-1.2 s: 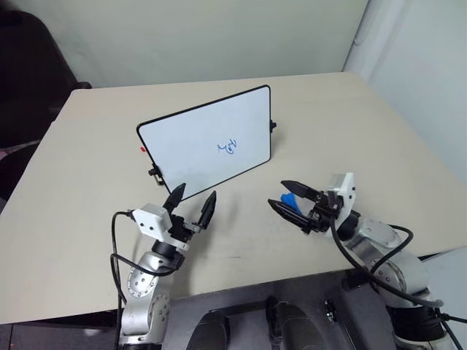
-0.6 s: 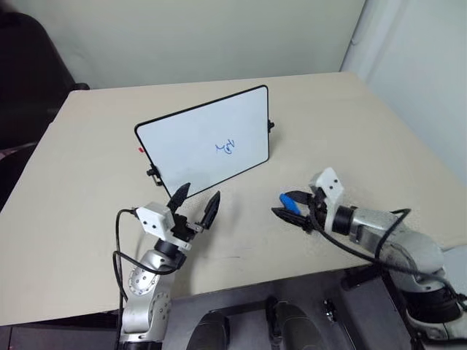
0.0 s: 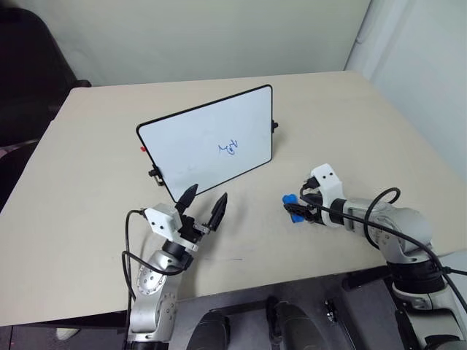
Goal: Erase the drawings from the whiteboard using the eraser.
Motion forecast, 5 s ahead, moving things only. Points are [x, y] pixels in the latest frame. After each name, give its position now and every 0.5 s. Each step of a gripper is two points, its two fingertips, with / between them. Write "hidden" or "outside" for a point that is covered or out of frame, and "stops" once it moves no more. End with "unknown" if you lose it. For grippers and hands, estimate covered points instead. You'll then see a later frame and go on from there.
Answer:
blue eraser: [293, 209] [293, 209] [287, 196] [247, 159] [240, 153] [238, 155] [211, 153] [203, 157] [205, 152] [210, 147] [199, 153]
left gripper: [198, 184]/[226, 192] [198, 185]/[227, 194] [198, 187]/[227, 195] [190, 187]/[219, 195] [184, 188]/[215, 196] [182, 189]/[213, 196] [184, 187]/[215, 195] [183, 188]/[214, 196] [181, 188]/[211, 195] stops
right gripper: [295, 203]/[284, 206] [292, 208]/[285, 208] [286, 197]/[281, 195] [247, 160]/[242, 158] [240, 155]/[235, 152] [236, 157]/[232, 153] [211, 154]/[206, 152] [203, 158]/[198, 156] [204, 154]/[200, 151] [209, 149]/[204, 145] [199, 154]/[195, 152]

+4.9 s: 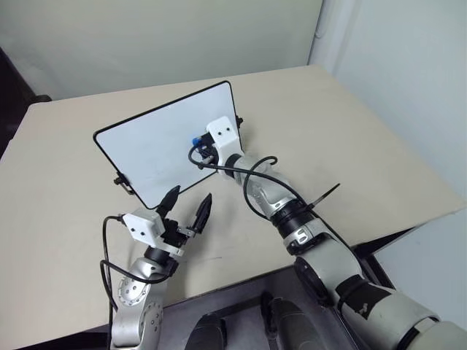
blue eraser: [202, 149] [199, 159] [208, 154] [210, 149] [206, 148] [202, 147] [196, 149] [209, 165] [201, 151] [205, 146] [238, 173]
left gripper: [180, 185]/[211, 193] [181, 184]/[212, 191] [181, 183]/[212, 191] [181, 183]/[213, 191] [182, 183]/[213, 191] [182, 182]/[214, 190] [182, 182]/[214, 190] [182, 182]/[213, 190] [182, 181]/[213, 189] [185, 180]/[216, 188] [192, 181]/[222, 190]
right gripper: [201, 151]/[197, 148] [198, 160]/[194, 157] [207, 156]/[203, 152] [209, 151]/[205, 148] [205, 150]/[200, 147] [201, 149]/[196, 147] [196, 151]/[191, 149] [208, 166]/[204, 163] [201, 152]/[196, 149] [205, 148]/[200, 145] [237, 174]/[232, 172]

